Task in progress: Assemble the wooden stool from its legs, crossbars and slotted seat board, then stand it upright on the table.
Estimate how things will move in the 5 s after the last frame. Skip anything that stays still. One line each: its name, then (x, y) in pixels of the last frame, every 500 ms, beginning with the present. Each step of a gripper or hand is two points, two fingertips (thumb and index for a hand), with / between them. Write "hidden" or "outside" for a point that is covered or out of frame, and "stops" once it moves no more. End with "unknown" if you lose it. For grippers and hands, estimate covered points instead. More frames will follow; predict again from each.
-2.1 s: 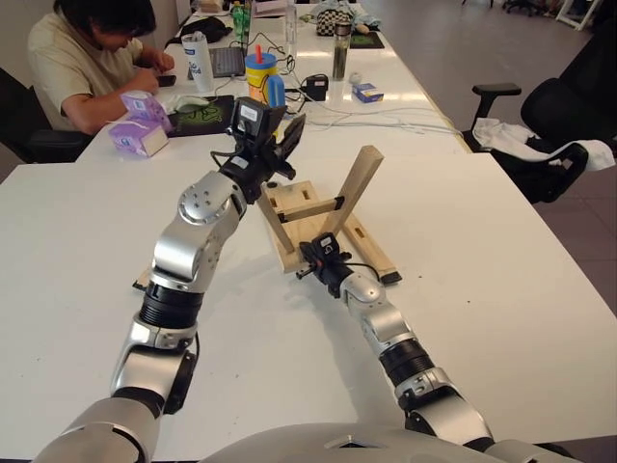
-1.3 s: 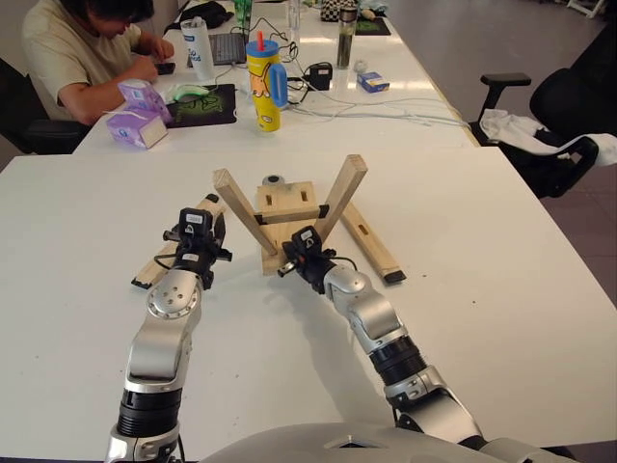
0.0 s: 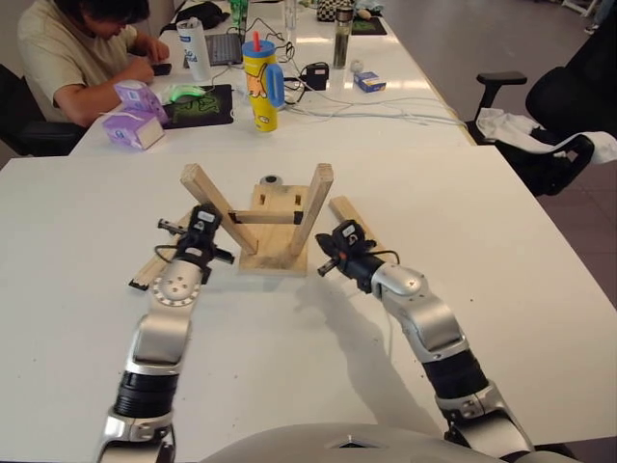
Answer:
wooden stool seat with two legs attached: (268, 223) (256, 228) (224, 265) (225, 267) (244, 233) (270, 209) (276, 205) stops
slotted wooden leg: (177, 247) (177, 247) (177, 247) (177, 247) (177, 247) (177, 247) (177, 247) (178, 247) (181, 249) (184, 250) (190, 252)
left gripper: (205, 204)/(212, 204) (187, 216)/(191, 220) (177, 305)/(189, 326) (191, 342)/(200, 350) (221, 255)/(226, 260) (214, 207)/(219, 218) (175, 211)/(181, 217) (157, 221)/(171, 229) (154, 238)/(170, 245) (158, 237)/(174, 242) (168, 231)/(185, 236)
right gripper: (315, 237)/(320, 233) (292, 211)/(296, 206) (291, 243)/(295, 239) (300, 264)/(304, 259) (292, 278)/(295, 273) (292, 259)/(296, 254) (291, 256)/(295, 251) (290, 260)/(294, 255) (284, 265)/(288, 261) (280, 268)/(283, 264) (275, 272)/(279, 268)

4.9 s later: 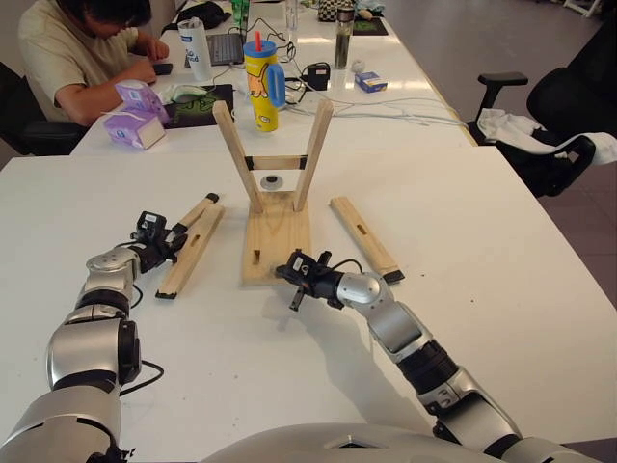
left gripper: (172, 230)/(187, 235) (156, 234)/(179, 238) (152, 236)/(177, 238) (167, 227)/(193, 229) (166, 226)/(191, 228) (160, 227)/(184, 230) (154, 228)/(178, 232) (147, 218)/(171, 220) (141, 221)/(164, 222) (150, 226)/(173, 228) (156, 224)/(179, 226)
right gripper: (276, 271)/(280, 267) (272, 274)/(276, 270) (271, 279)/(275, 275) stops

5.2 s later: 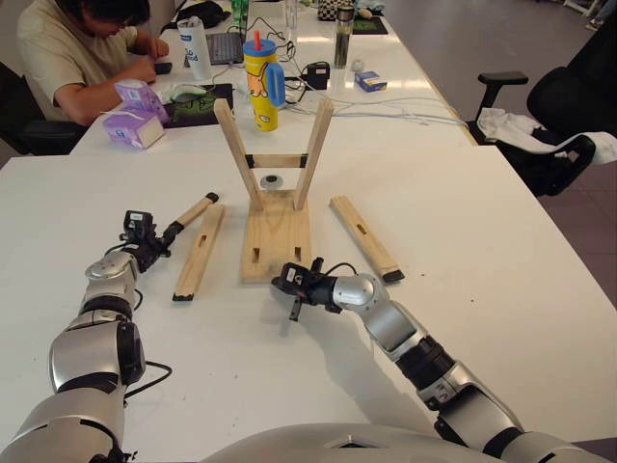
slotted wooden leg: (200, 253) (200, 253) (200, 253) (200, 253) (205, 253) (234, 252) stops
left gripper: (155, 224)/(177, 226) (153, 223)/(176, 225) (152, 222)/(174, 224) (150, 223)/(172, 226) (159, 231)/(180, 233) (210, 217)/(231, 219) (194, 212)/(217, 213) (184, 204)/(207, 204) (182, 211)/(203, 211) (179, 218)/(198, 219) (180, 222)/(197, 222)
right gripper: (271, 282)/(275, 278) (271, 281)/(275, 277) (272, 280)/(275, 276) (272, 280)/(276, 276) (273, 279)/(277, 275) (277, 273)/(281, 269) (282, 262)/(286, 258) (291, 245)/(296, 241) (284, 252)/(288, 248) (277, 259)/(281, 255) (272, 264)/(276, 261)
hand on the left: (149, 67)/(156, 74) (149, 67)/(156, 74) (149, 67)/(156, 74) (149, 67)/(156, 74) (149, 67)/(156, 74) (148, 67)/(155, 74) (149, 66)/(156, 74) (148, 66)/(154, 72) (137, 56)/(144, 56) (127, 46)/(134, 40) (159, 101)/(171, 98)
hand on the right: (152, 51)/(159, 58) (152, 51)/(159, 58) (152, 51)/(159, 58) (152, 51)/(159, 58) (152, 51)/(159, 58) (151, 51)/(158, 58) (152, 51)/(159, 58) (151, 51)/(158, 58) (154, 51)/(161, 58) (156, 51)/(164, 58) (165, 52)/(175, 56)
second person's hand: outside outside outside (107, 9)/(69, 22) (174, 27)/(108, 41) outside outside outside outside outside outside

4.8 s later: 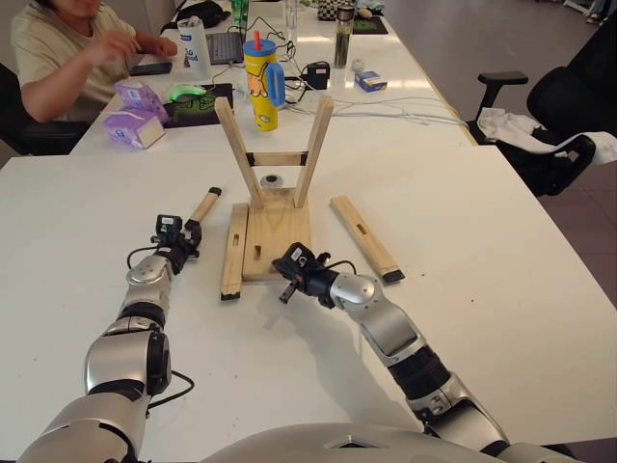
short wooden crossbar with black ends: (203, 208) (204, 207) (202, 209) (216, 213) (262, 206) (294, 204) (301, 209) (330, 209) (364, 208) (372, 207) (373, 211)
left gripper: (178, 222)/(197, 223) (182, 222)/(199, 222) (186, 228)/(198, 228) (194, 237)/(207, 239) (232, 230)/(246, 238) (261, 225)/(275, 235) (269, 227)/(284, 239) (251, 210)/(271, 219) (227, 188)/(252, 194) (227, 188)/(253, 195) (222, 190)/(249, 196)
right gripper: (272, 263)/(276, 259) (272, 266)/(276, 262) (275, 255)/(279, 251) (292, 228)/(297, 225) (308, 208)/(309, 194) (315, 194)/(317, 178) (318, 183)/(324, 174) (343, 180)/(352, 172) (372, 179)/(385, 172) stops
hand on the left: (128, 52)/(139, 45) (206, 175)/(219, 177) (133, 52)/(142, 49) (149, 62)/(156, 66) (152, 67)/(159, 73) (150, 67)/(157, 73) (150, 67)/(157, 73) (142, 60)/(149, 67) (132, 53)/(140, 59) (118, 40)/(126, 39) (118, 41)/(126, 39)
hand on the right: (160, 51)/(170, 56) (172, 52)/(183, 55) (169, 50)/(179, 52) (161, 50)/(170, 55) stops

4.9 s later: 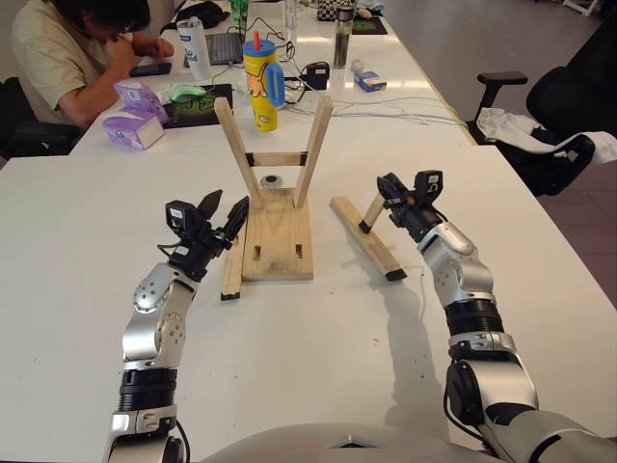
slotted wooden leg: (368, 238) (369, 239) (369, 239) (369, 239) (369, 239) (369, 239) (369, 239) (369, 239) (369, 239) (368, 239) (375, 191)
short wooden crossbar with black ends: (374, 210) (370, 212) (370, 210) (369, 209) (368, 207) (370, 209) (373, 210) (369, 210) (367, 209) (368, 209) (400, 161)
left gripper: (222, 190)/(249, 196) (225, 192)/(251, 199) (227, 193)/(253, 200) (229, 193)/(255, 201) (231, 194)/(258, 202) (234, 194)/(260, 201) (243, 188)/(269, 196) (242, 186)/(269, 193) (239, 186)/(265, 192) (233, 187)/(260, 192) (241, 180)/(267, 187)
right gripper: (378, 179)/(390, 174) (367, 187)/(378, 182) (368, 166)/(380, 161) (368, 144)/(382, 139) (370, 102)/(386, 95) (344, 146)/(358, 141) (355, 143)/(369, 138) (377, 157)/(400, 149) (381, 201)/(409, 188) (367, 253)/(392, 240) (375, 216)/(397, 209)
hand on the left: (118, 41)/(126, 39) (119, 41)/(127, 40) (118, 41)/(127, 39) (118, 41)/(127, 39) (118, 41)/(126, 39) (120, 39)/(129, 37) (120, 39)/(129, 37) (111, 37)/(123, 35) (105, 36)/(119, 34) (108, 36)/(121, 33) (113, 39)/(123, 35)

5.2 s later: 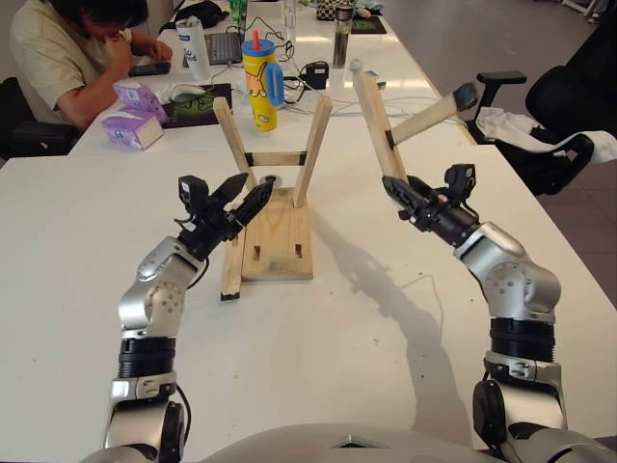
slotted wooden leg: (383, 145) (315, 164) (314, 205) (264, 183) (213, 162) (197, 163) (227, 193) (237, 200) (235, 200) (241, 201) (247, 202)
short wooden crossbar with black ends: (431, 115) (377, 123) (366, 155) (316, 143) (265, 132) (246, 140) (273, 176) (283, 192) (281, 198) (288, 201) (293, 204)
left gripper: (248, 174)/(274, 180) (274, 162)/(287, 163) (281, 162)/(297, 163) (236, 144)/(251, 147) (192, 126)/(206, 130) (184, 129)/(195, 137) (224, 160)/(231, 174) (239, 170)/(244, 187) (241, 170)/(244, 189) (248, 172)/(252, 192) (255, 174)/(258, 194)
right gripper: (383, 177)/(405, 176) (341, 213)/(356, 201) (347, 245)/(358, 229) (327, 260)/(335, 239) (306, 275)/(312, 250) (301, 280)/(307, 254) (315, 273)/(322, 248) (309, 275)/(316, 251) stops
hand on the left: (113, 39)/(123, 35) (113, 38)/(122, 34) (113, 38)/(123, 34) (114, 38)/(125, 34) (115, 38)/(126, 35) (123, 47)/(133, 46) (138, 63)/(146, 70) stops

